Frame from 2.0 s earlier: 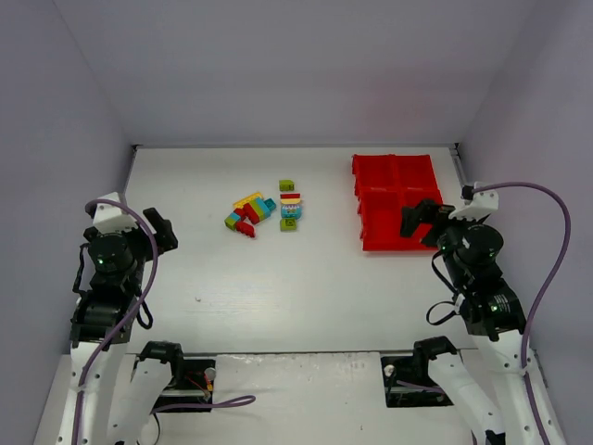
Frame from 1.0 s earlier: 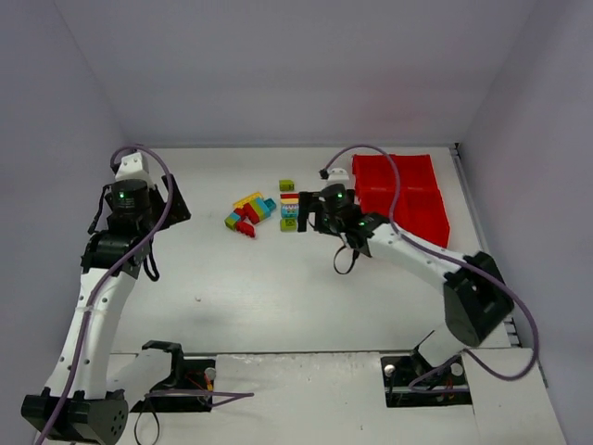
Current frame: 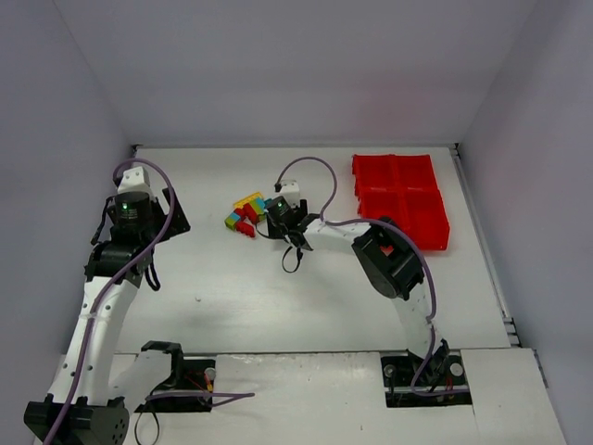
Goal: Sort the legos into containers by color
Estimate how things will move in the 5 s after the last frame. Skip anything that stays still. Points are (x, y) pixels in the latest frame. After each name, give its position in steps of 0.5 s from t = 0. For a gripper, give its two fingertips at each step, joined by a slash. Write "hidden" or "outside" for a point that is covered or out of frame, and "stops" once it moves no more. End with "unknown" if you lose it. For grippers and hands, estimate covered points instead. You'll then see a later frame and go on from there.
robot's right gripper: (280, 227)/(297, 225) (294, 224)/(306, 222) (394, 164)/(407, 165) (411, 168)/(423, 170) (398, 163)/(423, 167) (320, 158)/(349, 156) (277, 178)/(303, 172) (279, 188)/(296, 185) (290, 177)/(299, 174) (397, 141)/(408, 142) (402, 167)/(423, 170)

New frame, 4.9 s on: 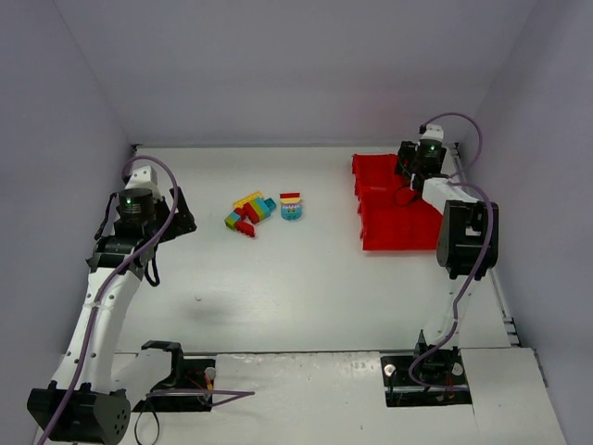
long red brick: (246, 229) (246, 229) (246, 229) (245, 229) (243, 230) hidden hidden hidden (375, 232) (375, 232) hidden
robot's right gripper: (402, 167)/(423, 170) (370, 163)/(392, 163) (267, 212)/(282, 200) (241, 240)/(253, 226) (245, 235)/(248, 232) (305, 208)/(309, 206) (389, 210)/(394, 211) (382, 216)/(395, 218) (319, 186)/(331, 183) (277, 191)/(286, 184) (267, 202)/(275, 194)

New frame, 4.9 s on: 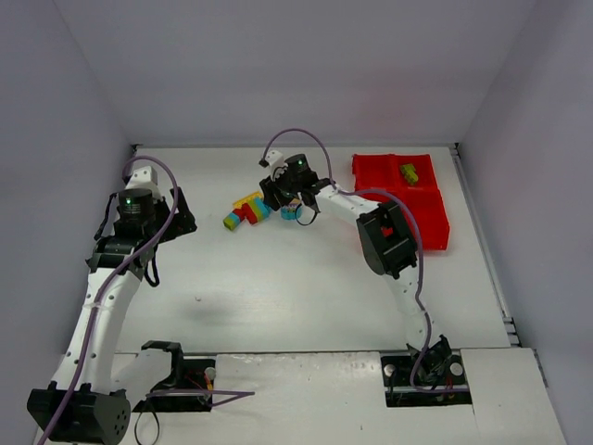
long yellow plate: (247, 200) (247, 200) (247, 200) (247, 200) (247, 200) (247, 200) (247, 200) (247, 200) (247, 200) (249, 201) (254, 186)
red, yellow and teal rounded brick stack: (291, 207) (291, 207) (291, 207) (302, 208) (312, 209) stops
robot's left gripper: (160, 227)/(191, 218) (160, 227)/(191, 218) (160, 227)/(191, 218) (160, 227)/(191, 218) (160, 227)/(191, 218) (161, 227)/(191, 218) (168, 229)/(198, 221) (211, 191)/(240, 192) (245, 186)/(266, 196) (252, 200)/(261, 205) (257, 187)/(261, 190)
robot's right gripper: (267, 202)/(275, 194) (264, 206)/(272, 197) (263, 207)/(267, 202) (284, 210)/(289, 206) (385, 177)/(393, 177) (419, 208)/(427, 211) (405, 204)/(425, 212) (376, 199)/(395, 203) (365, 206)/(383, 209) (360, 208)/(379, 209) (356, 209)/(374, 210)

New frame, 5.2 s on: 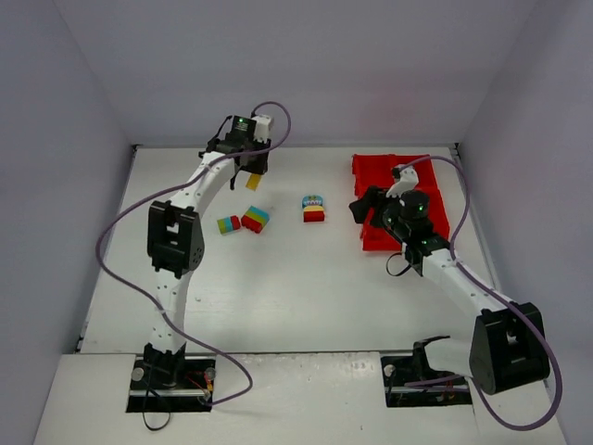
long yellow plate: (256, 176) (306, 186) (316, 182) (322, 176) (351, 162) (372, 161) (376, 177) hidden (378, 177) stops
robot's left gripper: (261, 169)/(266, 170) (307, 174)/(312, 172) (313, 172)/(318, 170) (314, 171)/(318, 169) (260, 178)/(285, 169) (177, 187)/(209, 180) (183, 210)/(214, 209) (202, 213)/(229, 221) (213, 215)/(231, 231) (218, 220)/(231, 233) (227, 227)/(231, 231)
robot's right gripper: (352, 207)/(370, 207) (326, 199)/(344, 194) (313, 196)/(330, 190) (318, 194)/(320, 193) (335, 178)/(337, 178) (371, 175)/(374, 175) (370, 174)/(378, 175) (367, 178)/(377, 179) (357, 191)/(367, 191) (355, 193)/(365, 193) (353, 195)/(363, 194)

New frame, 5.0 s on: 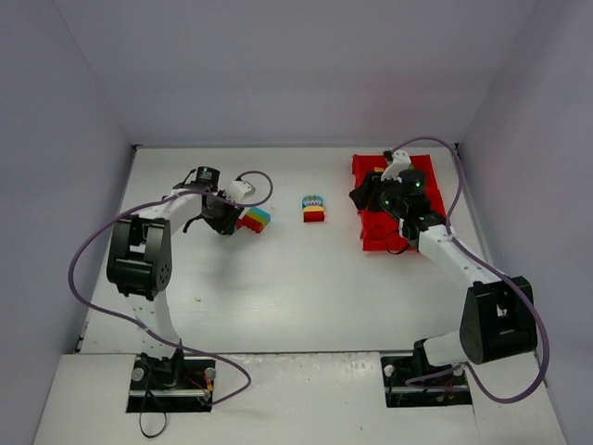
red square brick: (237, 222) (265, 206) (276, 218) (276, 219) hidden hidden hidden hidden (374, 215) hidden hidden
robot's left gripper: (227, 227)/(231, 231) (251, 210)/(256, 216) (263, 220)/(267, 227) (263, 218)/(267, 225) (265, 218)/(269, 225) (267, 219)/(271, 225) (266, 222)/(270, 228) (267, 222)/(271, 229) (268, 224)/(271, 230) stops
robot's right gripper: (352, 195)/(363, 194) (326, 199)/(343, 196) (299, 208)/(312, 202) (281, 216)/(293, 210) (273, 220)/(283, 216) (281, 216)/(285, 214) (356, 193)/(363, 193) (371, 212)/(389, 215) (345, 185)/(361, 185) (290, 214)/(301, 212) (270, 230)/(279, 227)

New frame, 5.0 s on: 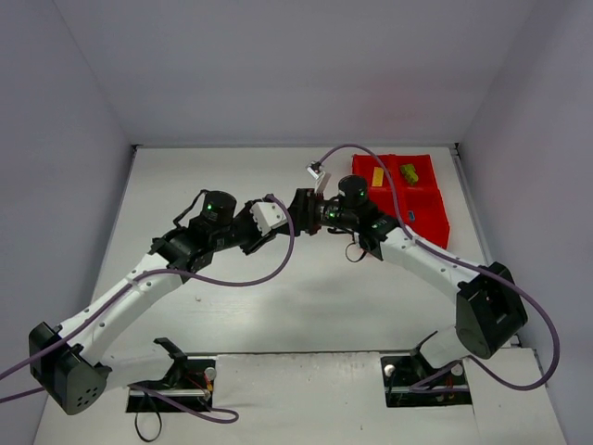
robot's left gripper: (269, 226)/(273, 233) (269, 225)/(272, 232) (282, 219)/(285, 225) (272, 227)/(275, 234) (272, 226)/(275, 233) (272, 227)/(276, 234) (271, 230)/(274, 237) (272, 233)/(274, 240) (272, 232)/(274, 240) (270, 228)/(276, 243) (252, 206)/(274, 229)
robot's right gripper: (270, 230)/(279, 227) (272, 226)/(276, 225) (315, 203)/(319, 202) (385, 186)/(392, 187) (418, 208)/(425, 211) (402, 193)/(420, 201) (322, 197)/(335, 196) (276, 231)/(288, 227) (264, 240)/(275, 236) (269, 237)/(274, 235) (349, 182)/(356, 182)

